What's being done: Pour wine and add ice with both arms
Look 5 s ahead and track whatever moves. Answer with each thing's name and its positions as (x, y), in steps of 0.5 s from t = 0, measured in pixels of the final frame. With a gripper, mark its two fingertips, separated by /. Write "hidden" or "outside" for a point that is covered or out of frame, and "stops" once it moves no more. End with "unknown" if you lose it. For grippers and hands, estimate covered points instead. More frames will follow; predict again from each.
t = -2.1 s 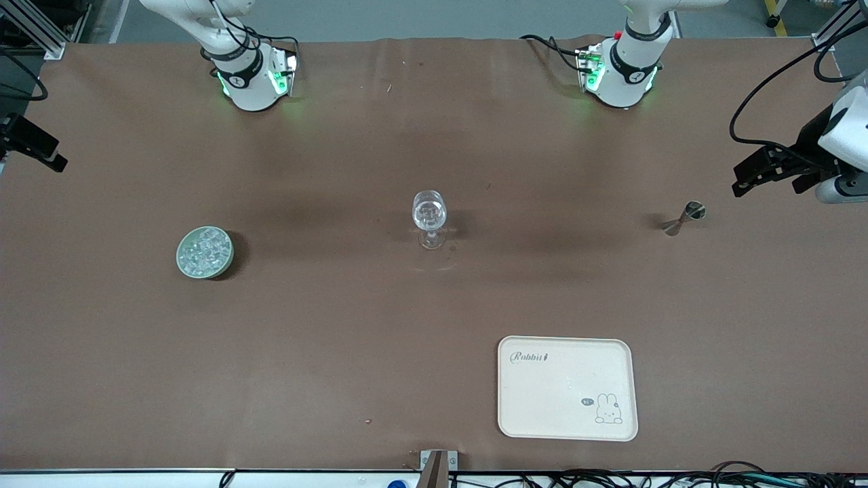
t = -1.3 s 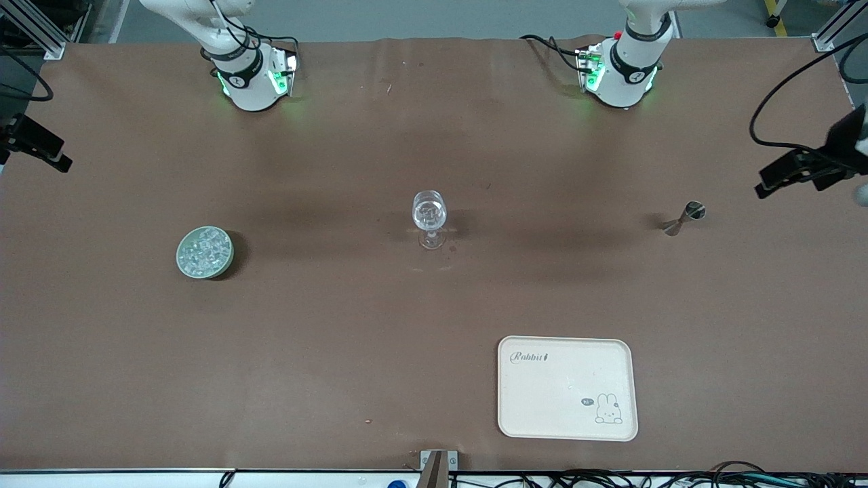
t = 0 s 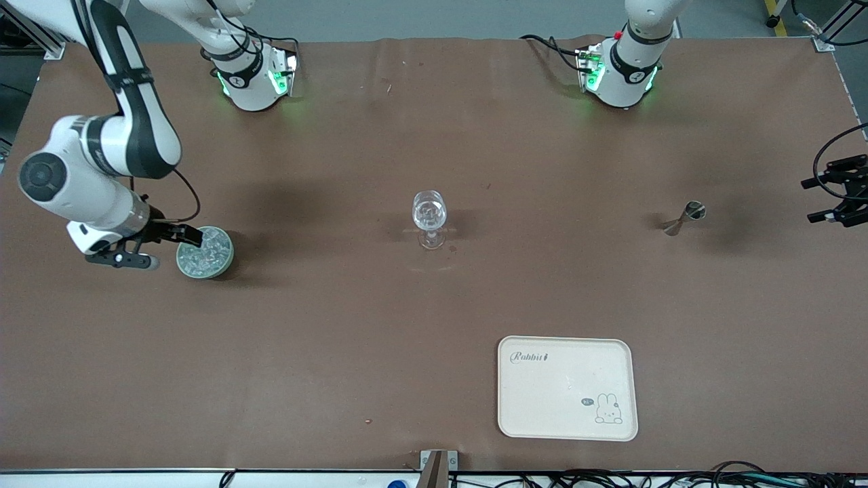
robot's left gripper: (807, 218)/(800, 187) (760, 221)/(752, 191) (750, 227)/(738, 196) (716, 228)/(707, 197) (703, 227)/(695, 197) (692, 228)/(684, 198) (693, 233)/(684, 202) (689, 238)/(679, 208) (687, 236)/(678, 208) (681, 230)/(676, 214) (694, 224)/(691, 217)
robot's right gripper: (159, 239)/(197, 243) (182, 248)/(209, 250) (189, 249)/(208, 250) (191, 246)/(208, 248) (197, 247)/(205, 248) (189, 248)/(197, 248) (146, 255)/(155, 257) (82, 241)/(92, 244) (34, 186)/(46, 189) stops

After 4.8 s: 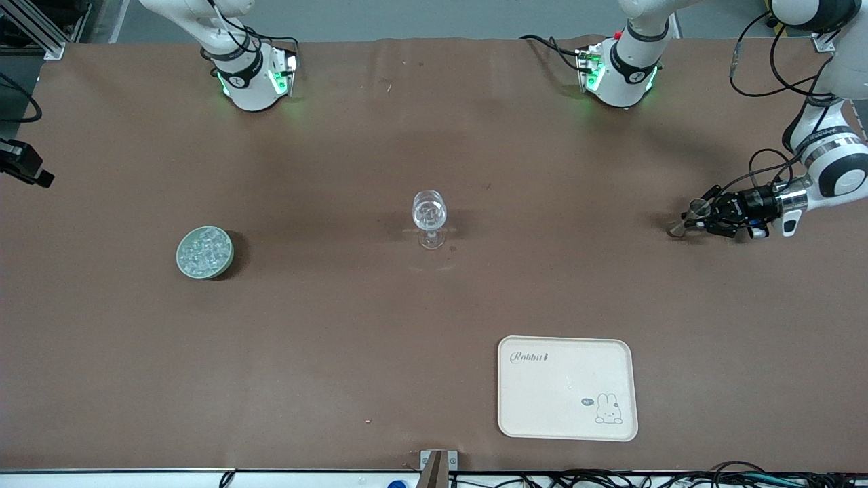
metal jigger: (689, 218) (702, 220) (643, 223) (560, 216) (504, 207) (474, 204) (453, 207) (446, 212) stops
robot's left gripper: (685, 224)/(683, 217) (697, 229)/(694, 221) (635, 235)/(634, 226) (553, 226)/(553, 217) (495, 213)/(496, 204) (473, 213)/(474, 204) (460, 219)/(461, 211) (454, 225)/(455, 216) (453, 226)/(455, 218) (452, 222)/(455, 214) (448, 217)/(450, 208)

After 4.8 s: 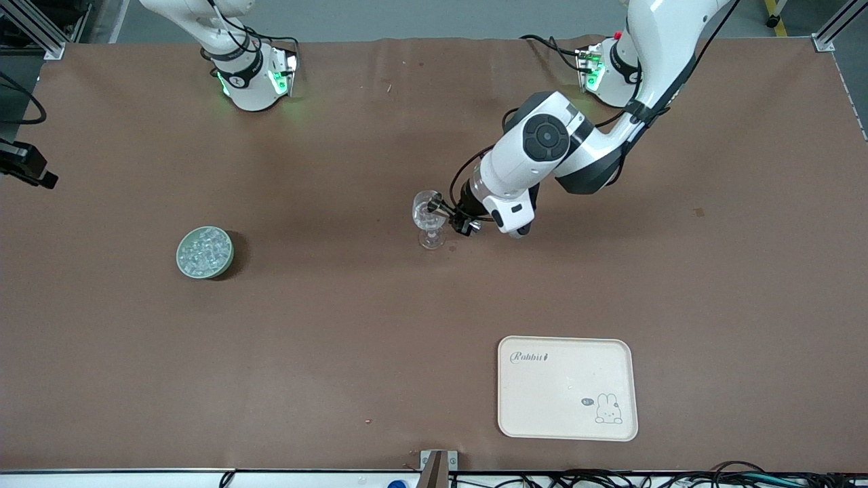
metal jigger: (445, 210) (446, 205) (517, 245) (588, 284) (621, 327) (636, 362) (635, 376) (621, 377) stops
robot's left gripper: (452, 221)/(455, 213) (449, 217)/(451, 208) (498, 245)/(499, 235) (587, 291)/(584, 281) (614, 336)/(609, 326) (631, 372)/(625, 363) (630, 385)/(624, 378) (616, 385)/(610, 377) (627, 393)/(605, 367) (629, 382)/(605, 347) (640, 361)/(630, 322)
robot's right gripper: (42, 181)/(54, 183) (47, 181)/(59, 183) (132, 176)/(144, 179) (225, 166)/(236, 168) (349, 186)/(359, 190) (407, 189)/(416, 192) (421, 198)/(429, 201) (420, 201)/(429, 204) (415, 199)/(434, 207) (408, 198)/(439, 210) (323, 219)/(366, 239)

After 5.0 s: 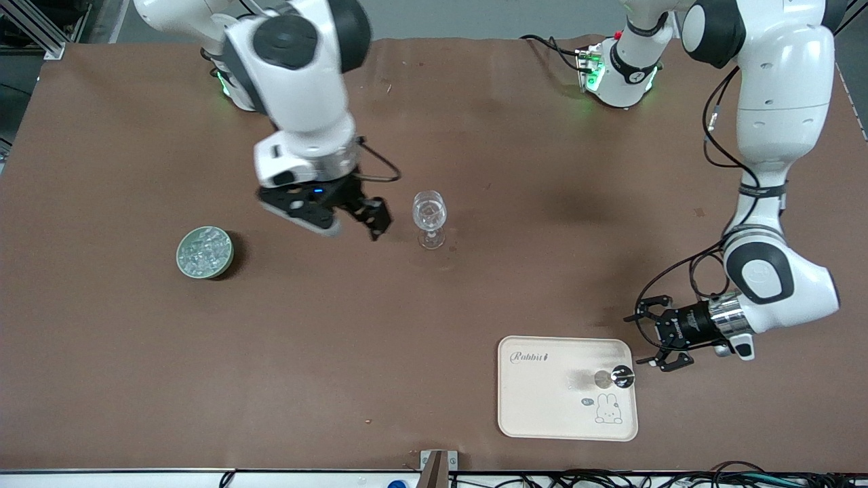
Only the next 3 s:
robot's left gripper: (639, 361)/(627, 322) (671, 366)/(671, 327) (740, 361)/(749, 323) (752, 270)/(799, 259) (734, 170)/(791, 172) (724, 174)/(780, 176) (717, 183)/(773, 187)
robot's right gripper: (332, 218)/(375, 237) (168, 235)/(216, 254) (27, 203)/(86, 214) outside/(57, 187) (5, 179)/(62, 188) stops

